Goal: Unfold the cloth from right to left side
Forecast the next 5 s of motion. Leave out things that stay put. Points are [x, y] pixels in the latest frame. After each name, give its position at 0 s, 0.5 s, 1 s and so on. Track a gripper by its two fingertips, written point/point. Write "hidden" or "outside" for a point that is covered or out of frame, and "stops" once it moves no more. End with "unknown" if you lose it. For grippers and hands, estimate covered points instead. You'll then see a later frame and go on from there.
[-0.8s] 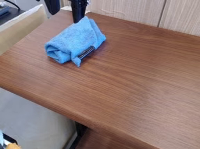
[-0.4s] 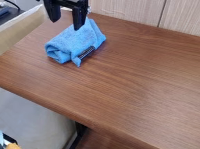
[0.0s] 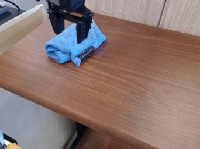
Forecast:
blue cloth: [75, 41] [75, 41] [75, 42] [75, 42] [75, 42] [74, 40] [71, 37] [68, 37] [66, 38] stops
black robot gripper: [58, 34]/[80, 43] [65, 45]/[85, 55] [70, 54]/[86, 63] [72, 60]/[80, 64] [73, 63]/[77, 64] [71, 52]/[75, 54] [58, 21]/[62, 22] [39, 12]/[43, 13] [22, 23]/[27, 23] [18, 36]/[23, 36] [21, 31]/[31, 33]

